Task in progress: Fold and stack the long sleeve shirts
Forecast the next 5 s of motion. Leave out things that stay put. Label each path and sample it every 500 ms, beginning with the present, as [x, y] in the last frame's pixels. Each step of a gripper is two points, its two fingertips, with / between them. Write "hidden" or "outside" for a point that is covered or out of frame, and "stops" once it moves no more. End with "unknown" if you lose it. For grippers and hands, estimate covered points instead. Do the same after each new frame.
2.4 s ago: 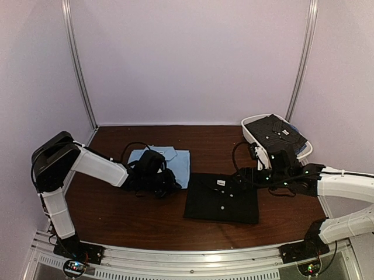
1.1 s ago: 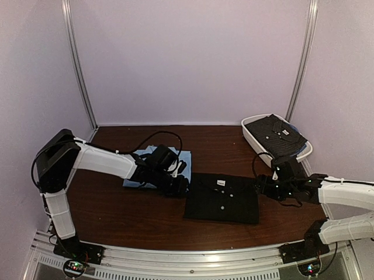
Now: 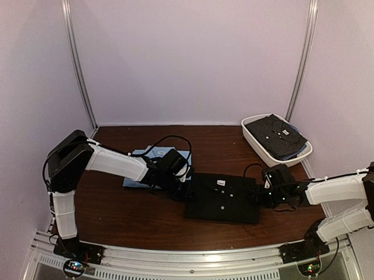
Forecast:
folded black button shirt: [222, 198] [225, 196] [223, 187] [216, 170] [176, 156] [165, 160] [160, 165] [158, 167] stops
robot's left gripper: [191, 200]/[197, 200] [198, 197]/[199, 197] [201, 190]/[201, 190] [191, 169]/[192, 169] [150, 150]/[150, 150] [134, 156]/[135, 156] [132, 167]/[132, 167] [133, 172]/[133, 172] [114, 167]/[127, 163] [115, 152]/[133, 148] [157, 142]/[178, 140]
robot's right gripper: [247, 196]/[253, 199] [249, 196]/[250, 197] [252, 189]/[252, 189] [242, 166]/[243, 166] [202, 150]/[203, 151] [185, 152]/[186, 153] [184, 160]/[184, 160] [185, 164]/[187, 165] [191, 161]/[200, 165] [202, 153]/[220, 159] [223, 144]/[241, 151]

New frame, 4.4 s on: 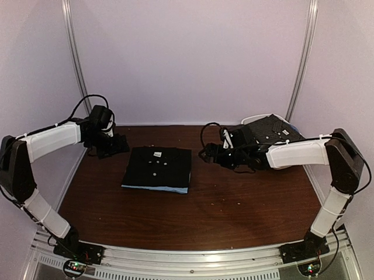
folded black button shirt: [158, 167] [158, 167] [158, 167] [158, 167] [158, 167] [141, 172] [118, 181] [102, 185] [99, 186] stops
folded light blue shirt: [158, 170] [158, 170] [158, 170] [158, 170] [158, 170] [141, 175] [118, 184] [102, 189] [99, 190] stops
robot's left gripper: [113, 155]/[130, 150] [149, 142]/[170, 139] [181, 153]/[202, 151] [197, 152]/[217, 150] [193, 161]/[212, 160] [173, 164]/[193, 161] [151, 177]/[171, 174] [133, 182]/[153, 176] [131, 179]/[151, 175] [133, 174]/[153, 171] [144, 158]/[164, 156]
robot's right gripper: [200, 154]/[217, 160] [221, 144]/[239, 151] [237, 147]/[254, 155] [240, 153]/[257, 160] [242, 158]/[259, 166] [241, 161]/[256, 169] [240, 164]/[255, 173] [239, 165]/[253, 174] [238, 168]/[253, 177] [237, 167]/[252, 176] [238, 163]/[253, 171]

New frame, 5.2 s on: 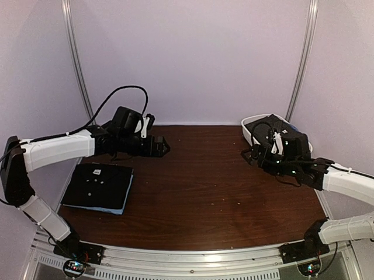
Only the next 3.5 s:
robot's left gripper: [150, 149]/[170, 149] [145, 134]/[164, 134] [131, 130]/[152, 130] [128, 127]/[149, 127] stops
robot's right gripper: [242, 153]/[258, 161] [258, 130]/[275, 138] [265, 123]/[284, 129] [273, 120]/[292, 127] stops

